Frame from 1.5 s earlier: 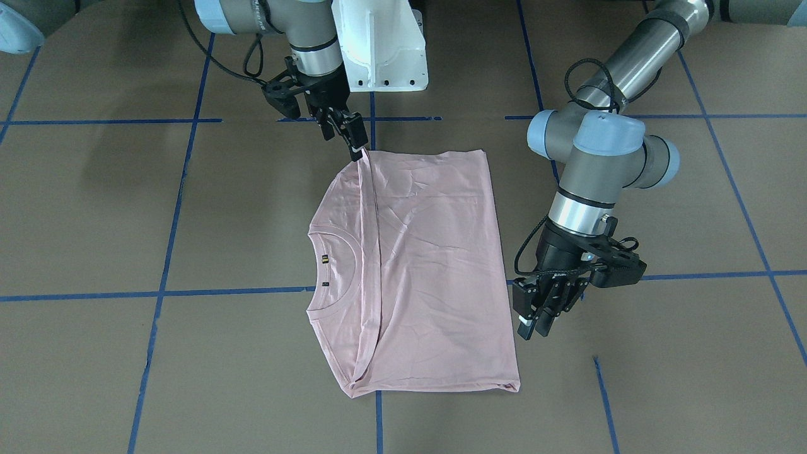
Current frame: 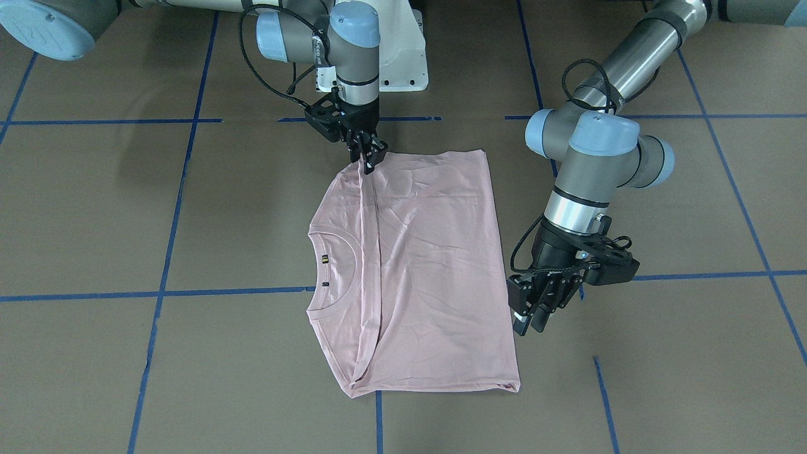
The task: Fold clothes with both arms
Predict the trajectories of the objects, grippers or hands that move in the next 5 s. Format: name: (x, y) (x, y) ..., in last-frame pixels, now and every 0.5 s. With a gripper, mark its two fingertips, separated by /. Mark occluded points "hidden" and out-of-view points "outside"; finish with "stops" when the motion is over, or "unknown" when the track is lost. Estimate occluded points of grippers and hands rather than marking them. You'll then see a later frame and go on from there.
pink T-shirt: (416, 272) (414, 268) (412, 264) (411, 261) stops
robot's left gripper: (535, 332)/(518, 335) (534, 332)/(517, 335) (522, 299)/(508, 302) (505, 196)/(492, 198) (477, 153)/(462, 159) (477, 138)/(461, 146) (471, 137)/(455, 145) stops
robot's right gripper: (372, 173)/(354, 158) (365, 167)/(364, 166) (363, 159)/(362, 158) (354, 150)/(353, 149) stops

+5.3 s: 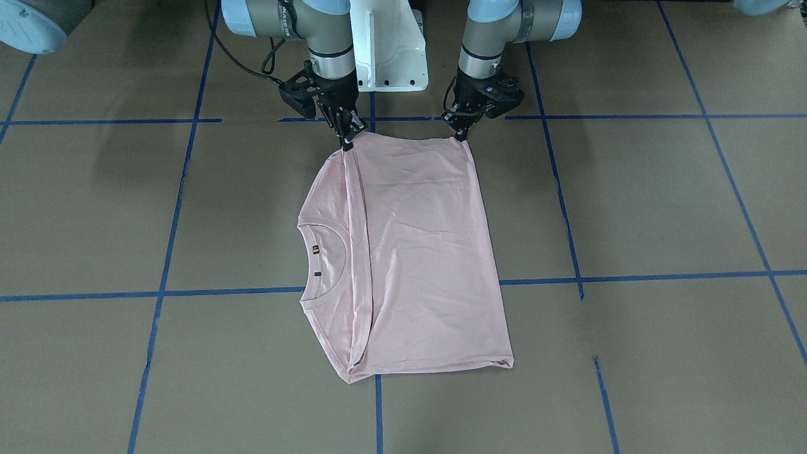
pink T-shirt: (407, 257) (396, 239) (385, 222) (385, 250) (387, 270) (388, 275) (388, 283) (387, 290) stops
robot's left gripper: (460, 141)/(460, 142) (457, 121)/(456, 121) (455, 130)/(455, 130) (473, 194)/(472, 194) (481, 231)/(481, 231) (484, 268)/(483, 268) (525, 346)/(501, 351) (585, 322)/(540, 326) (740, 281)/(687, 269) outside outside
robot's right gripper: (348, 149)/(347, 148) (338, 127)/(337, 127) (326, 136)/(325, 136) (330, 234)/(329, 233) (344, 283)/(343, 282) (344, 307)/(343, 306) (340, 369)/(328, 353) (290, 380)/(261, 350) (103, 367)/(65, 348) outside outside

